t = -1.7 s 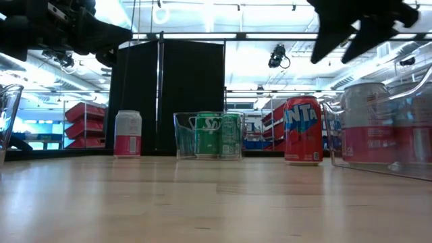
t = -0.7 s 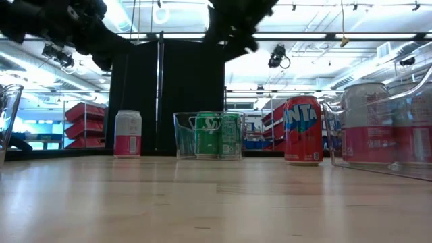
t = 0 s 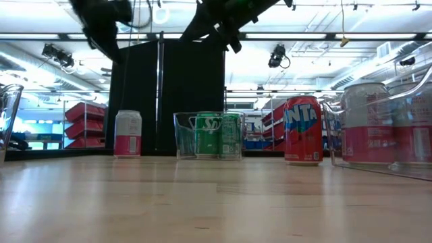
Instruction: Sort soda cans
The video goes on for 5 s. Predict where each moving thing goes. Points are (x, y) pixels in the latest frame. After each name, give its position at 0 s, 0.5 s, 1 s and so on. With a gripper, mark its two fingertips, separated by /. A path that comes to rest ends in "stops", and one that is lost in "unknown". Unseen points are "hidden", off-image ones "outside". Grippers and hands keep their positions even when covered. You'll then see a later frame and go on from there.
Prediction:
robot's left gripper: (122, 65)/(122, 64) (126, 88)/(126, 88) (121, 104)/(122, 103) (124, 104)/(127, 103) (122, 104)/(125, 103) (126, 84)/(126, 84) (126, 96)/(129, 96) (125, 104)/(130, 102) (126, 114)/(131, 113) (126, 111)/(132, 110) (123, 111)/(129, 110)
robot's right gripper: (181, 42)/(192, 53) (184, 46)/(194, 56) (183, 46)/(194, 55) (185, 47)/(194, 57) (186, 48)/(195, 58) (186, 48)/(195, 58) (186, 49)/(195, 58) (186, 48)/(195, 58) (188, 51)/(197, 61) stops

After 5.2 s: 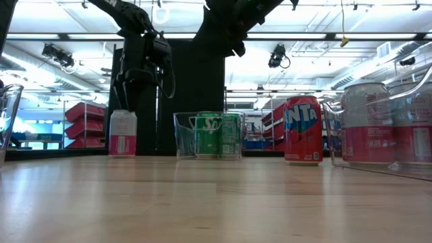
pink and white can: (123, 134) (123, 134) (123, 134) (122, 134) (125, 133) (130, 126) (150, 124) (170, 122) (190, 119) (181, 121) (178, 122)
robot's left gripper: (124, 111)/(130, 111) (125, 111)/(131, 110) (122, 114)/(128, 113) (119, 120)/(125, 119) (125, 118)/(126, 118) (131, 105)/(129, 100) (154, 91)/(145, 83) (174, 81)/(160, 68) (183, 89)/(169, 79) (185, 86)/(172, 73) (185, 80)/(172, 67)
robot's right gripper: (189, 52)/(197, 61) (190, 52)/(198, 62) (190, 52)/(198, 62) (190, 52)/(198, 62) (198, 42)/(205, 51) (230, 15)/(233, 28) (262, 23)/(257, 41) (245, 13)/(244, 34) (238, 19)/(240, 38) (238, 17)/(240, 39) (238, 15)/(240, 41)

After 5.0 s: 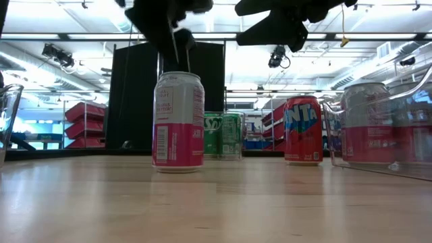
pink and white can: (178, 122) (178, 122) (178, 122) (178, 122) (179, 122) (208, 90) (297, 18) (377, 17) (393, 62) (396, 105) (397, 111)
robot's left gripper: (185, 80)/(172, 67) (181, 62)/(169, 50) (170, 40)/(154, 22) (138, 19)/outside (133, 24)/(109, 5) (133, 24)/(110, 4) stops
robot's right gripper: (238, 15)/(240, 41) (225, 23)/(231, 48) (212, 18)/(220, 41) (170, 56)/(187, 74) (157, 85)/(177, 97) (185, 47)/(205, 61) outside outside (372, 27)/(361, 45) (377, 74)/(367, 83) (376, 82)/(366, 93)

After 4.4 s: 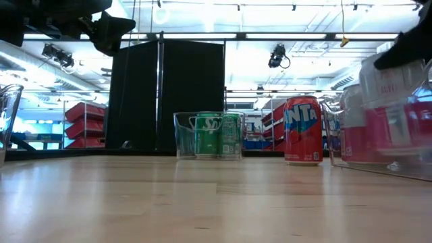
pink and white can: (396, 104) (396, 110) (397, 115) (397, 119) stops
clear plastic bin: (5, 124) (5, 124) (5, 124) (5, 124) (5, 124) (19, 123) (32, 122) (76, 124) (102, 126) stops
red Fanta can: hidden hidden hidden hidden hidden hidden (13, 122) (61, 124) (89, 126) stops
robot's left gripper: (133, 23)/(110, 3) (133, 24)/(110, 1) (132, 27)/(110, 1) (110, 36)/(94, 19) (8, 79)/(7, 78) (46, 105)/(46, 105) (95, 110)/(95, 110) (139, 113)/(139, 113) (158, 113)/(158, 113) (163, 94)/(163, 94) (100, 79)/(100, 79)
robot's right gripper: (375, 67)/(366, 77) (375, 82)/(366, 92) (370, 73)/(362, 90) (366, 17)/(351, 42) (350, 18)/(350, 19) (344, 9)/(343, 10) (316, 0)/(316, 1) outside/(303, 1) (283, 15)/(283, 16) (269, 20)/(269, 20) (270, 20)/(270, 21)

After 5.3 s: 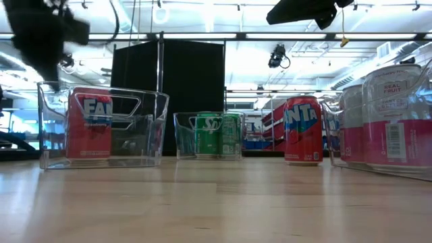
clear plastic bin: (102, 126) (111, 127) (117, 128) (118, 128) (118, 128) (125, 131) (127, 134) (129, 135) (134, 135) (139, 136) (138, 136)
red Fanta can: (89, 126) (101, 126) (111, 127) (114, 128) (114, 128) (120, 130) (126, 132) (131, 133) (135, 134) stops
robot's left gripper: (62, 89)/(62, 89) (61, 127)/(61, 127) (100, 114)/(100, 114) (121, 39)/(121, 39) (75, 22)/(75, 22) (101, 117)/(101, 117) (97, 112)/(97, 112) (101, 114)/(101, 114) (115, 113)/(115, 113) (120, 112)/(120, 112) (126, 91)/(126, 91)
robot's right gripper: (270, 21)/(270, 21) (269, 21)/(269, 22) (268, 20)/(268, 21) (242, 20)/(242, 21) (229, 16)/(229, 17) (232, 24)/(232, 24) (232, 25)/(232, 25) (231, 49)/(231, 49) (240, 90)/(240, 90) (250, 116)/(250, 116) (247, 133)/(247, 133)

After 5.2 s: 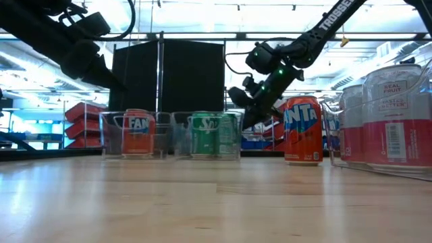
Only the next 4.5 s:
red Fanta can: (303, 131) (303, 131) (303, 131) (304, 131) (237, 114) (198, 113) (178, 123) (164, 130) stops
robot's left gripper: (126, 89)/(126, 89) (129, 85)/(129, 85) (130, 81)/(130, 81) (129, 82)/(129, 82) (129, 84)/(129, 84) (125, 87)/(125, 87) (124, 88)/(124, 88) (124, 87)/(124, 87) (126, 83)/(126, 83) (128, 55)/(128, 55)
robot's right gripper: (239, 128)/(240, 128) (241, 86)/(242, 87) (296, 72)/(300, 80) (297, 109)/(302, 111) (246, 96)/(251, 101) (174, 87)/(180, 90) (166, 115)/(172, 115) (154, 107)/(164, 108) (170, 56)/(176, 58) (196, 76)/(196, 76)

